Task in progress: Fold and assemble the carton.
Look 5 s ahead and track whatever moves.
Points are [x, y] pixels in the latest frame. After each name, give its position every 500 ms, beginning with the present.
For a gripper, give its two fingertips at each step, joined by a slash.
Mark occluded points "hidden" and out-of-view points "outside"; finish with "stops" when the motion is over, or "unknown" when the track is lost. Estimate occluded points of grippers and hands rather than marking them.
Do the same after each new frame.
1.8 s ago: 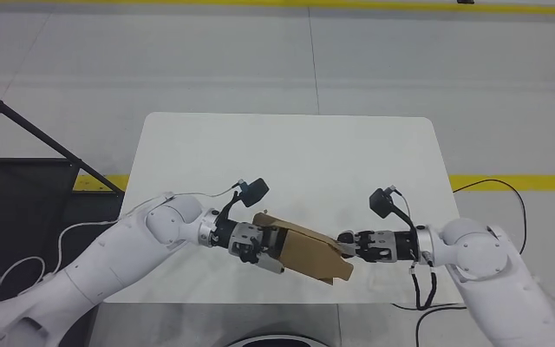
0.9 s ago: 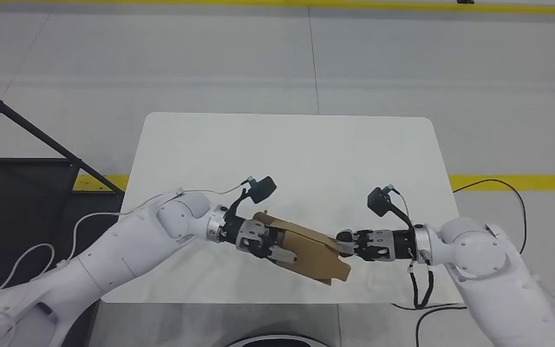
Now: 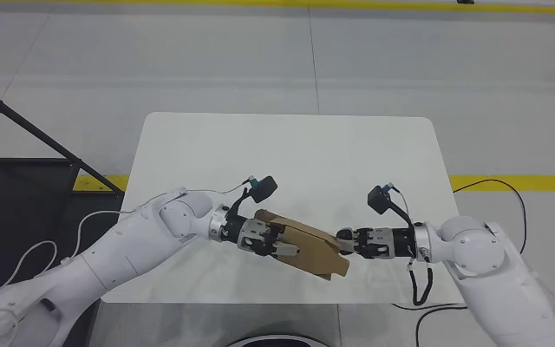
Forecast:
brown cardboard carton: [302, 245] [302, 241] [301, 237] stops
robot's left gripper: [300, 250]/[300, 250] [301, 244]/[301, 244] [296, 232]/[296, 232] [297, 232]/[296, 232] [298, 233]/[298, 233] [299, 235]/[299, 235] stops
robot's right gripper: [333, 243]/[333, 243] [347, 251]/[350, 226] [358, 258]/[360, 231] [339, 258]/[342, 241] [332, 254]/[335, 243] [331, 248]/[331, 247] [330, 247]/[330, 247] [330, 248]/[330, 248] [330, 248]/[330, 248] [331, 247]/[331, 247] [331, 249]/[332, 245]

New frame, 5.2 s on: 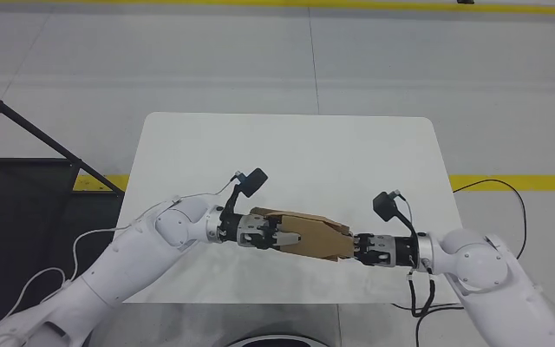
robot's right gripper: [332, 249]/[333, 245] [332, 248]/[333, 243] [331, 242]/[331, 242] [331, 239]/[331, 239] [331, 240]/[331, 240] [332, 237]/[332, 237] [332, 240]/[333, 234] [346, 239]/[346, 232] [364, 256]/[361, 234] [380, 274]/[373, 218] [357, 276]/[376, 215]

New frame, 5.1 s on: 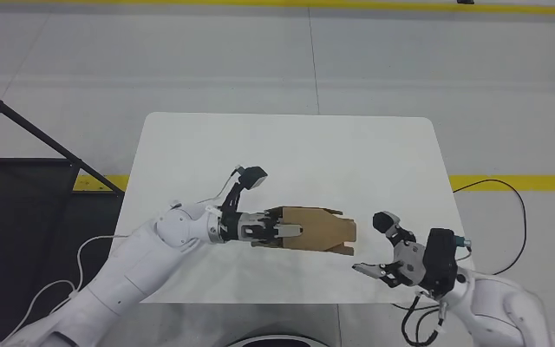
brown cardboard carton: [305, 230] [304, 233] [305, 232] [304, 236] [304, 240] [305, 246] [304, 246] [304, 243] [304, 245] [304, 249] [304, 251]
robot's left gripper: [303, 228]/[303, 228] [303, 231]/[303, 231] [304, 229]/[304, 229] [302, 230]/[302, 230] [304, 238]/[304, 238] [305, 242]/[305, 242] [305, 242]/[305, 242] [305, 242]/[305, 242] [302, 244]/[302, 244] stops
robot's right gripper: [353, 271]/[376, 213] [346, 258]/[380, 209] [346, 257]/[381, 208] [343, 265]/[378, 211] [338, 260]/[374, 208] [330, 266]/[364, 209] [324, 274]/[357, 213] [322, 267]/[349, 219] [328, 270]/[356, 219] [332, 269]/[355, 223] [327, 266]/[343, 233]

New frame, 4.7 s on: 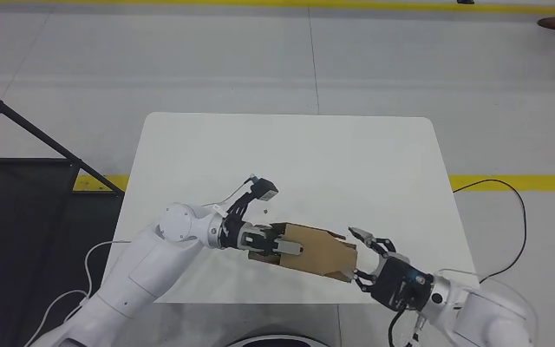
robot's right gripper: [329, 270]/[351, 225] [326, 268]/[342, 236] [322, 270]/[337, 239] [324, 267]/[340, 234] [323, 270]/[342, 231] [320, 277]/[336, 238] [322, 274]/[340, 233] [322, 280]/[336, 243] [319, 276]/[332, 242] [317, 278]/[328, 247] [312, 273]/[322, 243]

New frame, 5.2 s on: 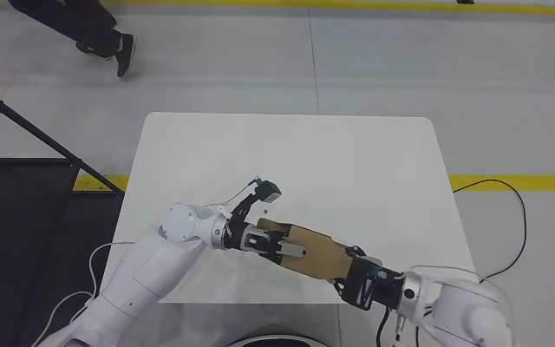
brown cardboard carton: [304, 250] [304, 251] [306, 250] [302, 249] [285, 259] [284, 261] [285, 247] [286, 235] [288, 236] stops
robot's left gripper: [306, 251]/[306, 251] [307, 251]/[307, 251] [305, 249]/[305, 249] [301, 246]/[301, 246] [285, 252]/[285, 252] [287, 254]/[286, 254] [285, 241]/[284, 241] [285, 231]/[285, 231] [289, 233]/[289, 233] [292, 234]/[292, 234] [293, 238]/[293, 238]
robot's right gripper: [309, 274]/[319, 244] [306, 274]/[318, 239] [328, 277]/[345, 233] [348, 277]/[365, 229] [360, 295]/[371, 232] [360, 294]/[371, 228] [350, 295]/[358, 241] [343, 292]/[350, 243] [337, 285]/[339, 244] [336, 285]/[327, 254] [349, 260]/[337, 239]

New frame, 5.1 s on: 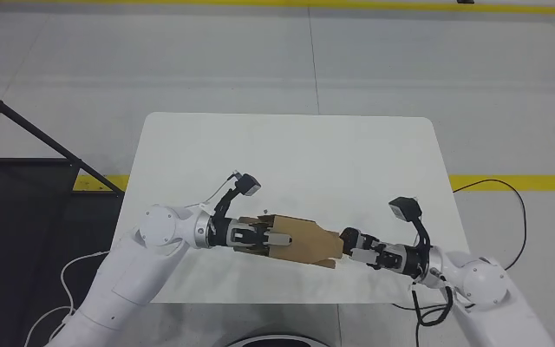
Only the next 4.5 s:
robot's right gripper: [353, 255]/[340, 237] [346, 259]/[335, 241] [343, 265]/[333, 243] [338, 260]/[332, 240] [332, 252]/[329, 240] [329, 250]/[326, 242] [330, 247]/[327, 239] [337, 250]/[333, 241] [330, 252]/[327, 241] [333, 255]/[328, 244]

